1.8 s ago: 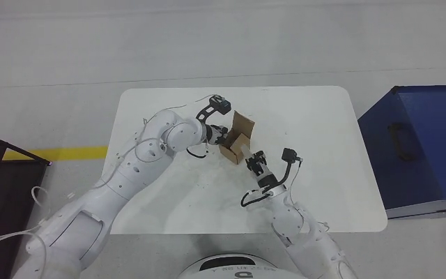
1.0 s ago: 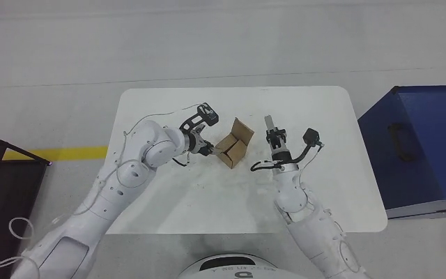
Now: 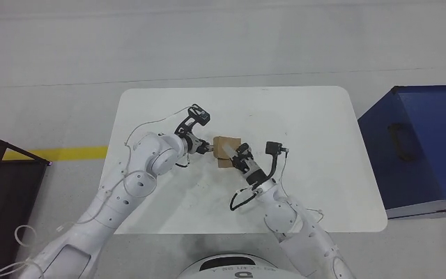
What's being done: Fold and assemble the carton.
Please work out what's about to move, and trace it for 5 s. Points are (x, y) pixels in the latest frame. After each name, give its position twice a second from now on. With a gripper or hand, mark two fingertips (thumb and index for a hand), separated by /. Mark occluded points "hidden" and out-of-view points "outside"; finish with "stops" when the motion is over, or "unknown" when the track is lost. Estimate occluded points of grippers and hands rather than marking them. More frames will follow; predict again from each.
robot's left gripper: (190, 126)/(217, 149) (176, 122)/(206, 142) (165, 127)/(194, 146) (164, 130)/(192, 148) (164, 130)/(192, 148) (164, 130)/(192, 148) (164, 130)/(192, 148) (164, 130)/(193, 149) (181, 133)/(209, 156) stops
robot's right gripper: (223, 145)/(240, 146) (255, 127)/(268, 134) (236, 135)/(259, 139) (230, 137)/(258, 141) (236, 147)/(260, 146) (230, 144)/(254, 144) (230, 144)/(247, 144) (230, 145)/(246, 144) (229, 146)/(242, 145) stops

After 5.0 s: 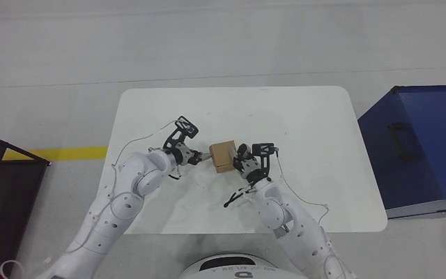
robot's left gripper: (184, 133)/(212, 157) (185, 132)/(213, 156) (184, 131)/(212, 155) (173, 130)/(203, 153) (180, 131)/(209, 155) (171, 128)/(202, 149) (177, 131)/(208, 155) (180, 130)/(210, 155) (175, 130)/(206, 154) stops
robot's right gripper: (227, 148)/(240, 146) (227, 149)/(240, 147) (227, 148)/(237, 148) (229, 147)/(239, 147) (225, 149)/(235, 149) (226, 151)/(236, 151) (223, 154)/(234, 153) stops

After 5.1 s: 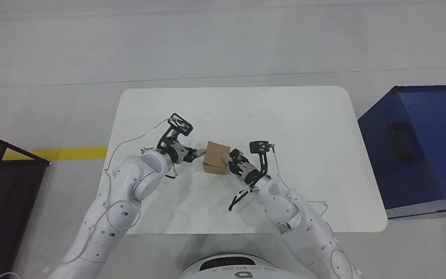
small brown cardboard carton: (217, 158) (217, 158) (217, 158) (216, 158) (216, 158) (216, 158) (216, 158) (216, 158) (216, 158) (218, 152) (221, 144)
robot's left gripper: (176, 130)/(207, 153) (176, 130)/(206, 153) (177, 126)/(208, 149) (180, 129)/(210, 153) (176, 124)/(207, 148) (164, 133)/(190, 146) (152, 132)/(168, 138) stops
robot's right gripper: (220, 154)/(231, 153) (220, 154)/(231, 153) (221, 154)/(231, 153) (222, 155)/(232, 154) (224, 154)/(234, 153) (230, 148)/(230, 148) (220, 148)/(221, 148) (220, 147)/(221, 147) (211, 166)/(212, 166) (214, 165)/(214, 165) (214, 158)/(215, 158)

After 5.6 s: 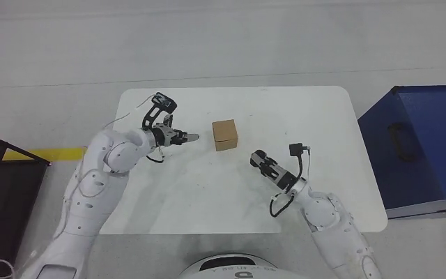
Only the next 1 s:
robot's left gripper: (170, 119)/(199, 137) (179, 93)/(213, 109) (197, 111)/(225, 131)
robot's right gripper: (251, 154)/(251, 153) (266, 156)/(266, 156) (266, 156)/(266, 156)

